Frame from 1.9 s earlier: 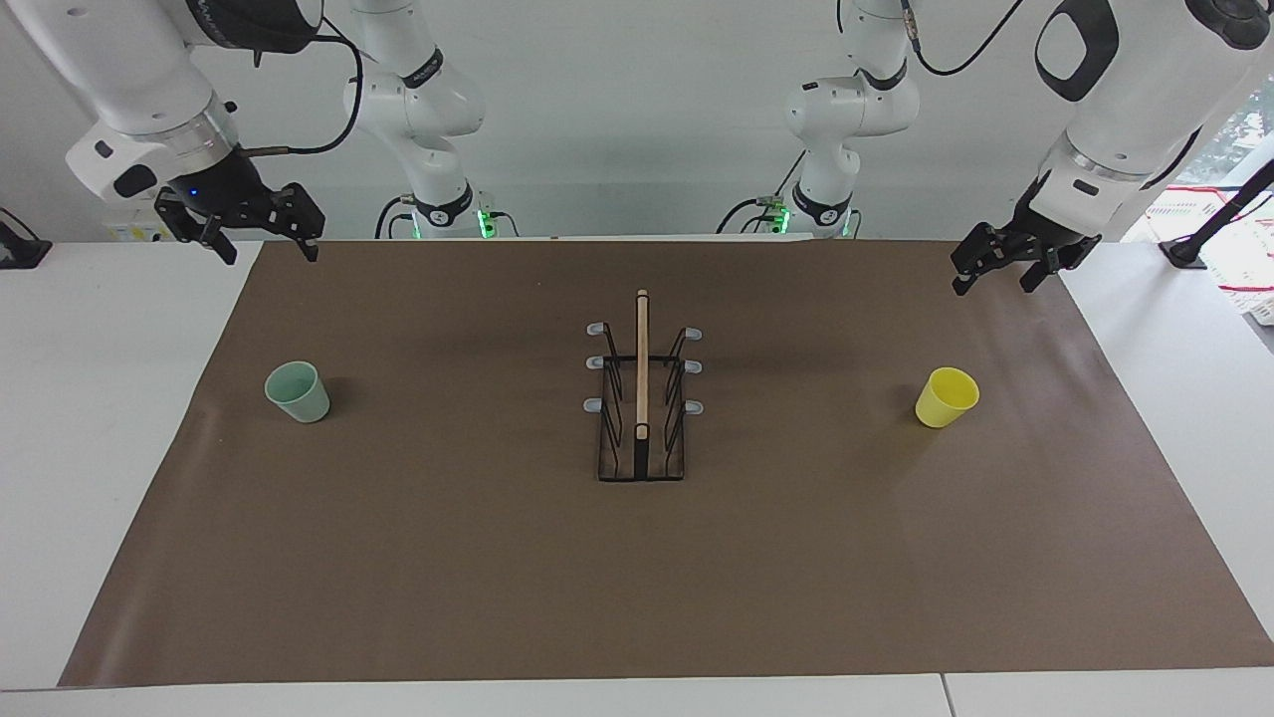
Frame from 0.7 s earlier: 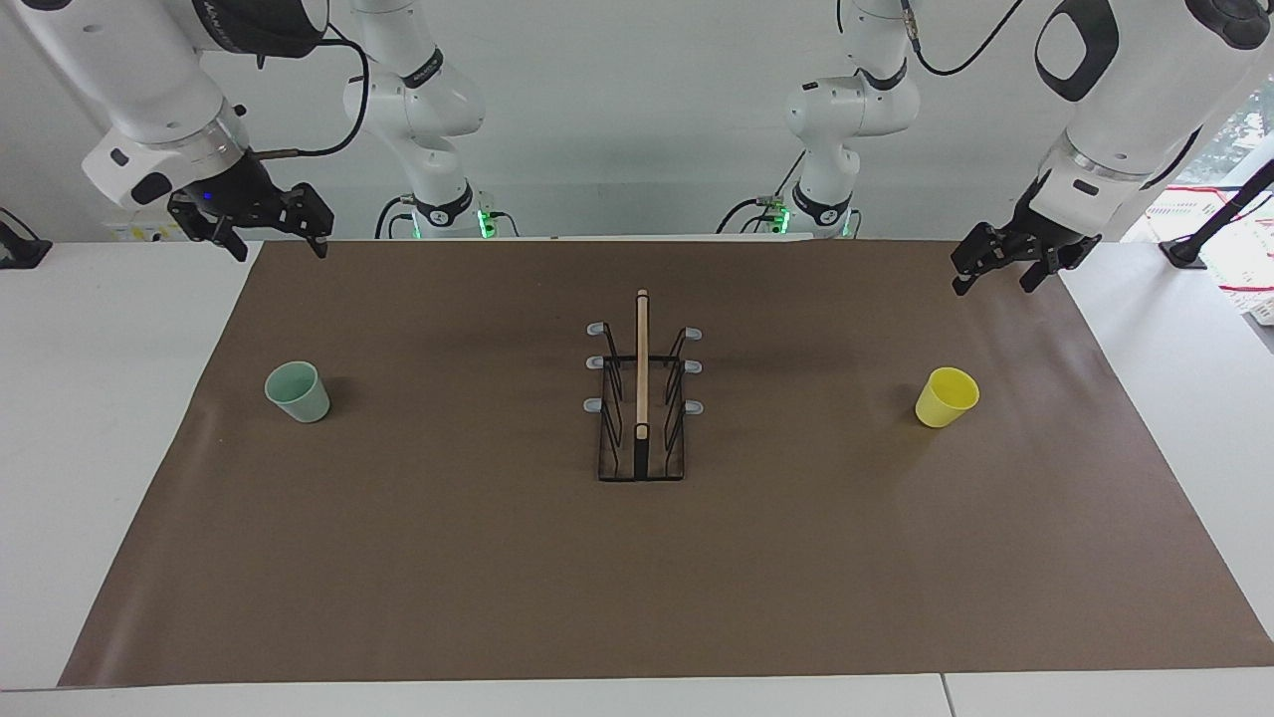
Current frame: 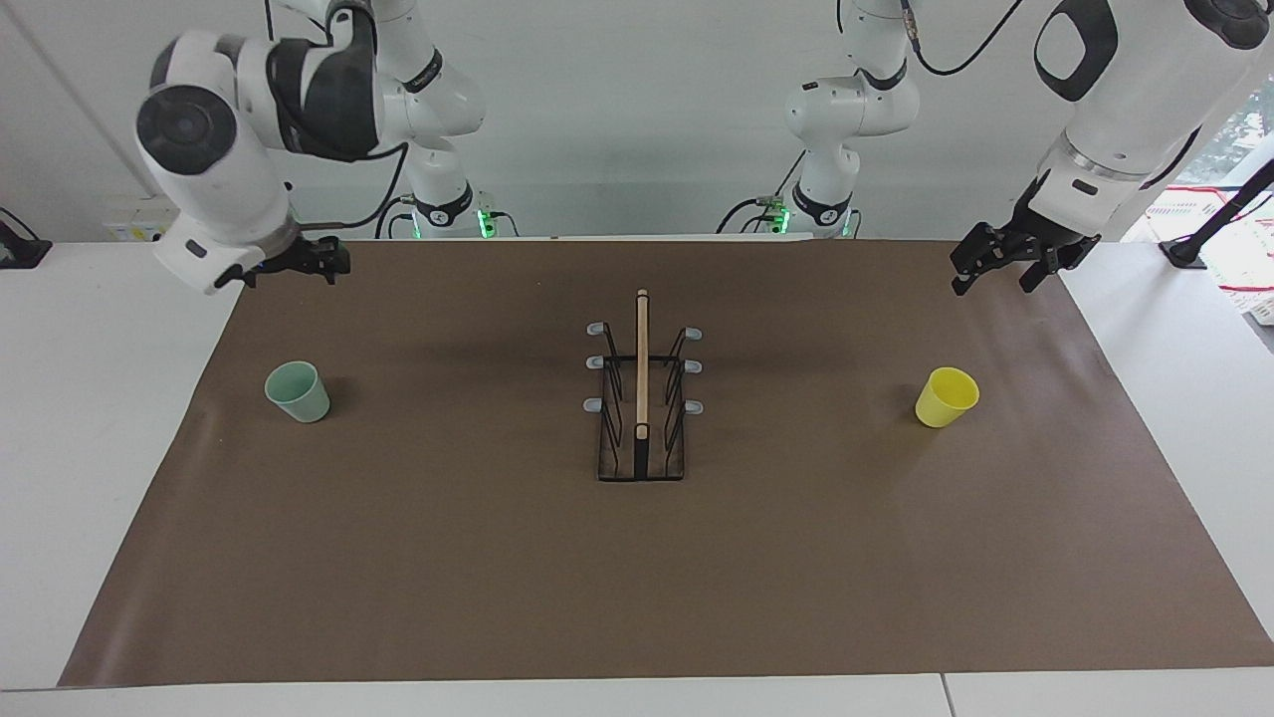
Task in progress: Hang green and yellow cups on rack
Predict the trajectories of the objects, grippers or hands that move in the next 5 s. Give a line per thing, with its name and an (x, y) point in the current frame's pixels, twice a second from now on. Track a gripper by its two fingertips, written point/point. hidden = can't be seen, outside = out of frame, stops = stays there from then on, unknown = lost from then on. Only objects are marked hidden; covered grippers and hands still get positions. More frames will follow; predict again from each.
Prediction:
green cup: (297, 392) (297, 392) (297, 392) (297, 392) (297, 392) (297, 392) (290, 388) (275, 386) (279, 362) (295, 355) (347, 336)
yellow cup: (946, 396) (946, 396) (946, 396) (946, 396) (946, 396) (946, 396) (946, 396) (946, 396) (944, 400) (940, 388) (881, 362)
robot's left gripper: (963, 290)/(1026, 286) (963, 288)/(1025, 285) (998, 287)/(1049, 273) (1021, 345)/(1028, 309) (1037, 409)/(1013, 363) (1019, 434)/(982, 392) (985, 423)/(950, 382) (958, 433)/(926, 391) (937, 441)/(914, 411) (967, 430)/(944, 404) (901, 407)/(894, 380)
robot's right gripper: (253, 282)/(327, 280) (302, 359)/(360, 336) (342, 395)/(369, 351) (348, 410)/(358, 364) (338, 420)/(340, 374) (303, 423)/(307, 378) (287, 421)/(293, 381) (266, 417)/(276, 386) (236, 372)/(264, 350) (284, 370)/(320, 351) (316, 360)/(355, 341)

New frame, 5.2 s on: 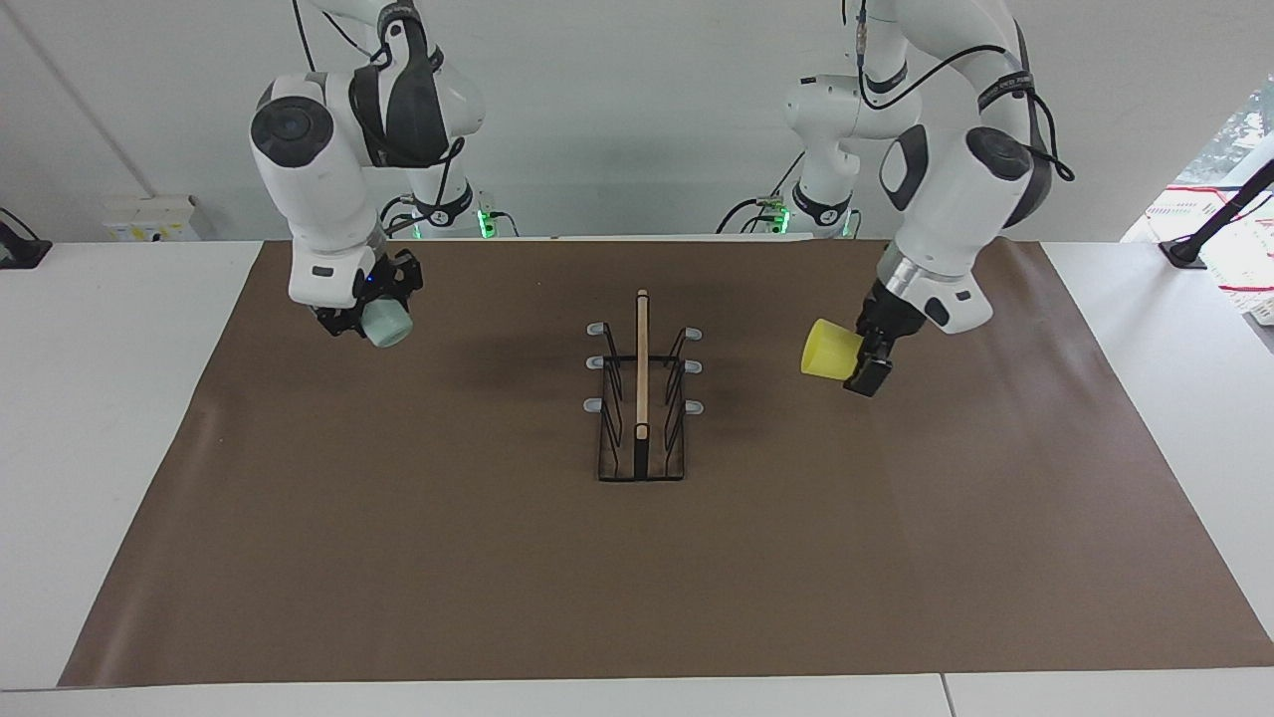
green cup: (380, 317) (415, 270) (447, 260) (489, 261) (548, 285) (572, 306) (591, 318) (601, 327) (603, 341) stops
yellow cup: (832, 351) (755, 329) (721, 322) (699, 324) (690, 347) stops
robot's left gripper: (850, 394)/(852, 367) (771, 362)/(780, 338) (740, 354)/(753, 331) (715, 351)/(730, 329) (705, 345)/(729, 314) (763, 357)/(801, 323) (844, 359)/(897, 340) (931, 324)/(991, 318) (960, 284)/(1023, 282) stops
robot's right gripper: (363, 331)/(402, 309) (423, 288)/(454, 255) (449, 274)/(468, 231) (499, 286)/(514, 244) (566, 312)/(582, 273) (583, 332)/(600, 295) (603, 344)/(620, 307) (610, 350)/(626, 315) (611, 363)/(627, 329) (588, 370)/(612, 320) (502, 382)/(524, 328)

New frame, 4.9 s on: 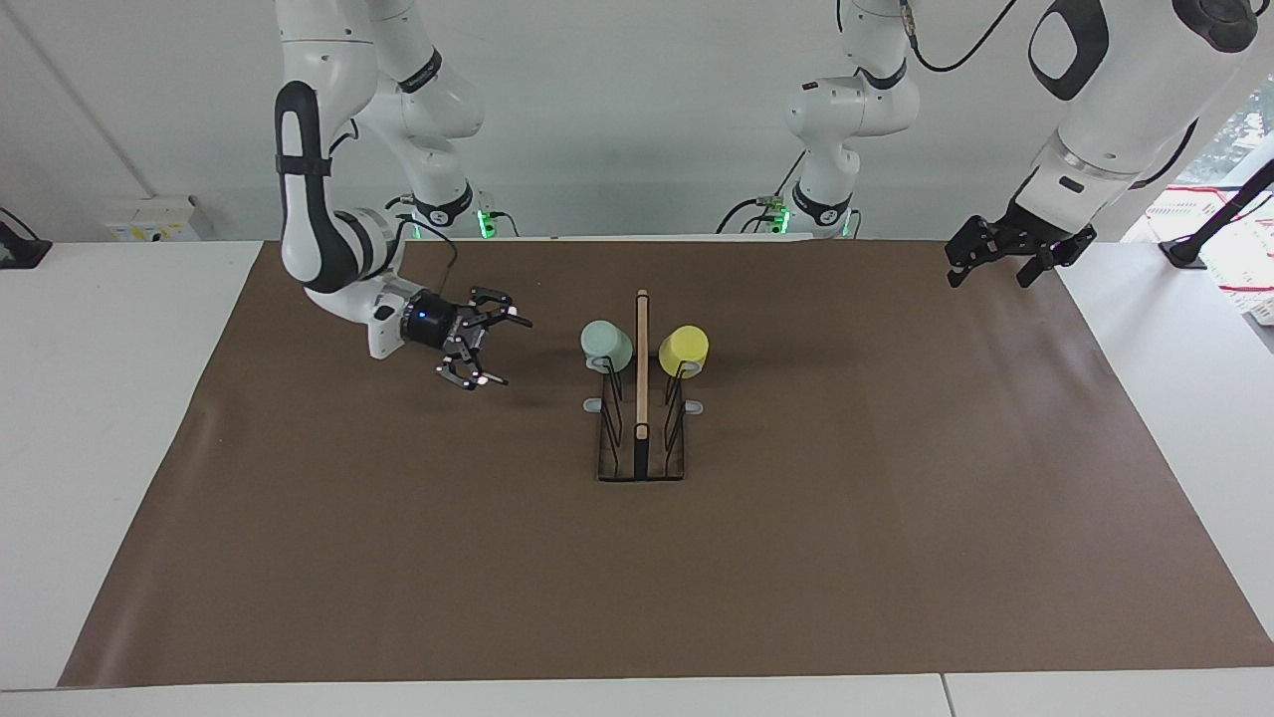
robot's right gripper: (512, 381)/(534, 328) (428, 388)/(450, 330) (337, 374)/(373, 320) (323, 340)/(381, 301) (292, 268)/(363, 244) (272, 259)/(343, 257) (254, 262)/(325, 262) (245, 265)/(317, 264) (234, 273)/(309, 271) stops

